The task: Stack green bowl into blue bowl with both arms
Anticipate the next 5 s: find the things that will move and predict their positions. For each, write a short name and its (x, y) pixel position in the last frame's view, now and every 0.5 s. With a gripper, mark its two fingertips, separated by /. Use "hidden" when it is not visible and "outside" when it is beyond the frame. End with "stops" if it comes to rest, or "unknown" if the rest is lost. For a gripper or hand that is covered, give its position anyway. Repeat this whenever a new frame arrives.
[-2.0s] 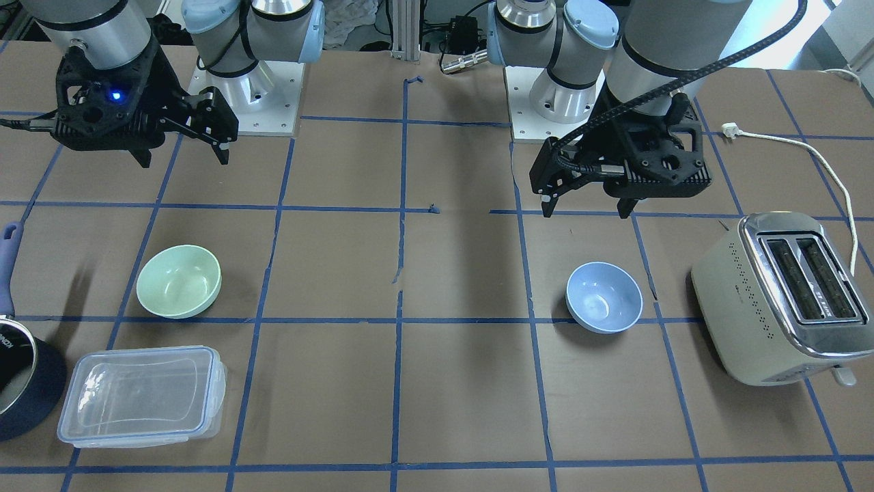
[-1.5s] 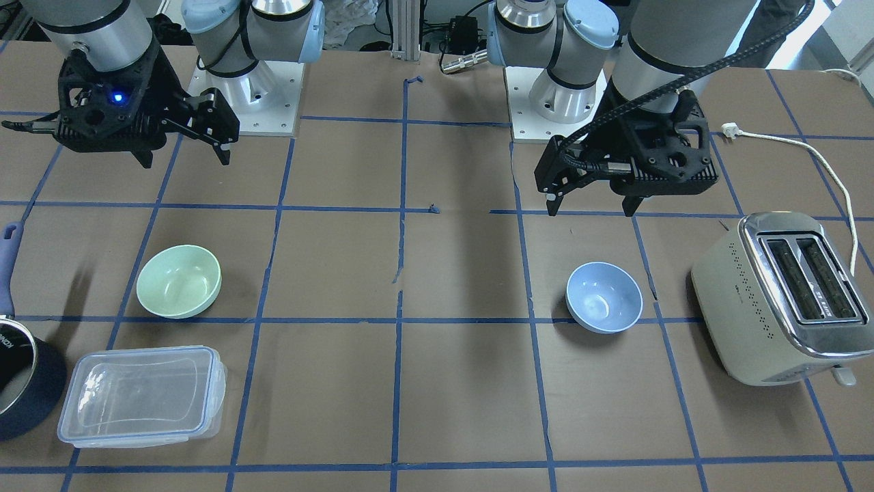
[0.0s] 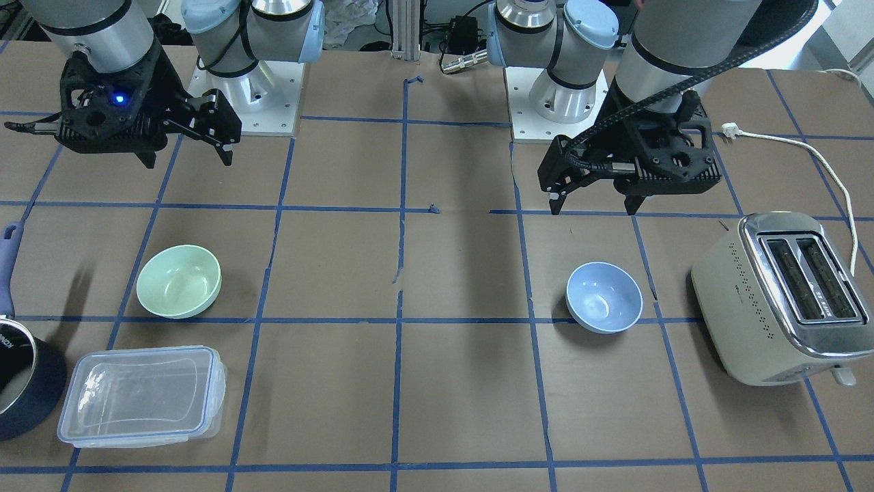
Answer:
blue bowl: (604, 297) (604, 297) (604, 297) (604, 297) (604, 297) (604, 297) (603, 296) (601, 295) (560, 294) (502, 293) (445, 291)
robot's left gripper: (628, 205)/(559, 207) (629, 205)/(559, 207) (629, 205)/(560, 207) (629, 205)/(560, 207) (625, 214)/(559, 215) (595, 257)/(541, 258) (586, 279)/(538, 275) (577, 286)/(549, 283) (564, 288)/(562, 288) (507, 299)/(504, 299) (413, 291)/(410, 291)
robot's right gripper: (228, 162)/(157, 164) (228, 162)/(158, 164) (228, 162)/(158, 164) (229, 163)/(158, 165) (219, 174)/(149, 175) (201, 220)/(136, 219) (213, 260)/(154, 259) (231, 274)/(177, 273) (238, 277)/(187, 277) (241, 280)/(190, 279) (232, 282)/(189, 281)

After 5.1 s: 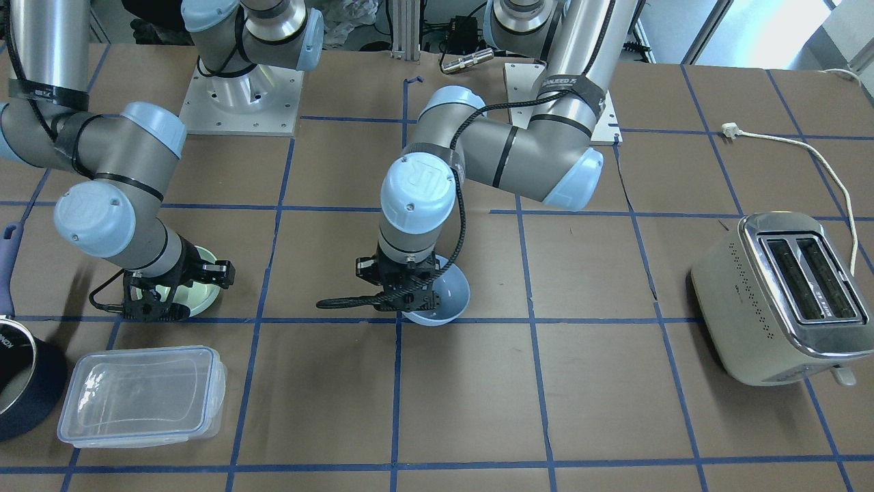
green bowl: (179, 282) (166, 284) (152, 286) (184, 282) (218, 279) (283, 273) (351, 268) (388, 264) (400, 262) stops
blue bowl: (433, 291) (418, 278) (402, 266) stops
robot's left gripper: (398, 284)/(396, 285) (376, 259)/(373, 259) (398, 259)/(366, 259) (492, 253)/(431, 252) (542, 193)/(475, 191) (606, 190)/(540, 187) (626, 190)/(561, 190) (623, 184)/(557, 184) stops
robot's right gripper: (229, 283)/(190, 281) (210, 284)/(206, 284) (196, 285)/(193, 285) (198, 287)/(195, 286) (264, 280)/(261, 280) (354, 273)/(351, 272) (404, 272)/(401, 271) (431, 267)/(429, 267) (439, 265)/(435, 264) (447, 272)/(405, 261) (388, 293)/(331, 283)

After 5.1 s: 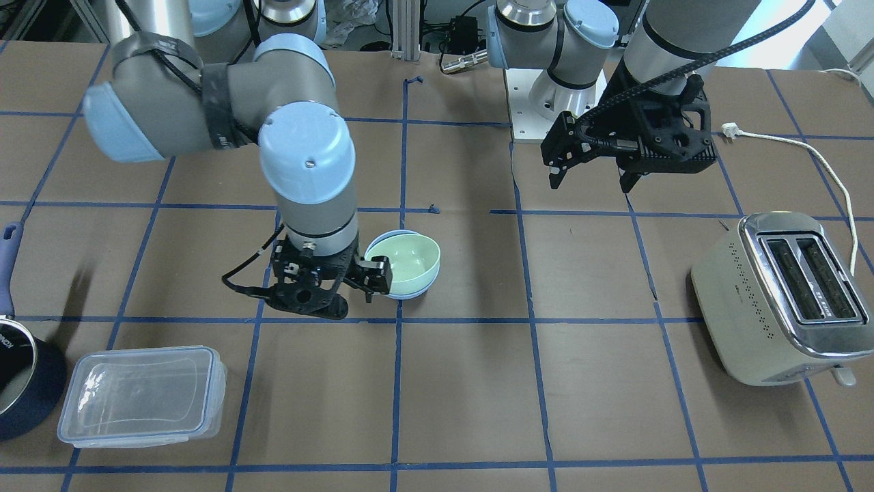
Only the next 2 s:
robot's right gripper: (369, 295)/(310, 285) (276, 266)/(209, 263) (232, 207)/(161, 208) (229, 179)/(157, 180) (227, 171)/(156, 171)

